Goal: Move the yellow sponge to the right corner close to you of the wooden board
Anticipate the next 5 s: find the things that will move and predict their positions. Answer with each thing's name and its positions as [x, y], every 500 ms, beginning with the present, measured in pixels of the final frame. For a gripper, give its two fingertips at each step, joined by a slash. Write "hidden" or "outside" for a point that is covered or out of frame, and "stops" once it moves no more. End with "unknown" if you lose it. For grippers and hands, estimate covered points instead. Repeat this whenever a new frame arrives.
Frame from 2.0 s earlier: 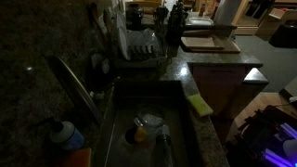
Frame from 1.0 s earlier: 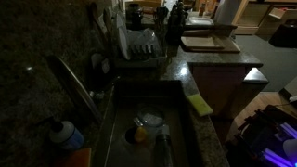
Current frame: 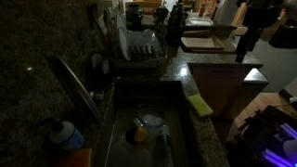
gripper: [247, 50]/[238, 60] [246, 51]/[234, 61] [226, 74]/[210, 80] [223, 78]/[206, 83] [210, 95]/[195, 99] [213, 99]/[197, 104] [212, 101]/[197, 106] [211, 101]/[196, 105] [210, 100]/[195, 104] stops

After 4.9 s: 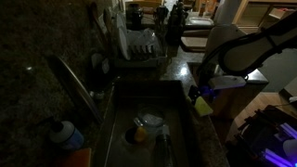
yellow sponge: [200, 105] [200, 105] [201, 104] [203, 102] [208, 88] [229, 65] [243, 52] [247, 46] [250, 43] [251, 47] [252, 51]
gripper: [208, 101]/[193, 104] [209, 104]/[194, 107] [207, 106]/[195, 108] [204, 104]/[199, 105] [209, 92]/[205, 91] [232, 65]/[228, 63] [243, 55]/[239, 53] [254, 36]/[251, 34] [250, 46]/[247, 44] [251, 50]/[249, 48] [252, 54]/[251, 52]

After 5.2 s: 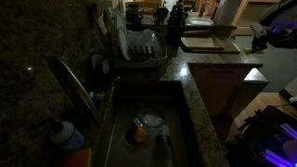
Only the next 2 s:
yellow sponge: [252, 51] [252, 56] [249, 53] [247, 56] [247, 57]
gripper: [252, 53]/[251, 51] [250, 58]/[249, 57] [247, 56]/[246, 53] [250, 58]/[247, 52] [255, 41]/[253, 33]

